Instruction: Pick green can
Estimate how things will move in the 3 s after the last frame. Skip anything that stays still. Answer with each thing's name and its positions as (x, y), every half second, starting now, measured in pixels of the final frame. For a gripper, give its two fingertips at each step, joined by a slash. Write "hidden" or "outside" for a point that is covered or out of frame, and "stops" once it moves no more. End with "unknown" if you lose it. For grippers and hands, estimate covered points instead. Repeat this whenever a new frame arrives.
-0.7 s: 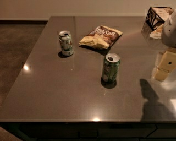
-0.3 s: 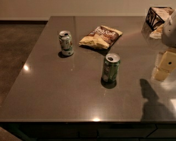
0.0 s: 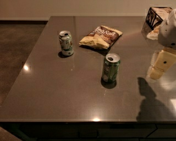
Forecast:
green soda can: (111, 68) (111, 68) (111, 68) (111, 68) (111, 65) (111, 60) (112, 55)
robot gripper: (150, 80)/(148, 37) (132, 83)/(135, 44) (115, 83)/(123, 47) (106, 82)/(114, 50) (103, 76)/(111, 49) (103, 67)/(110, 47) (103, 58)/(108, 44)

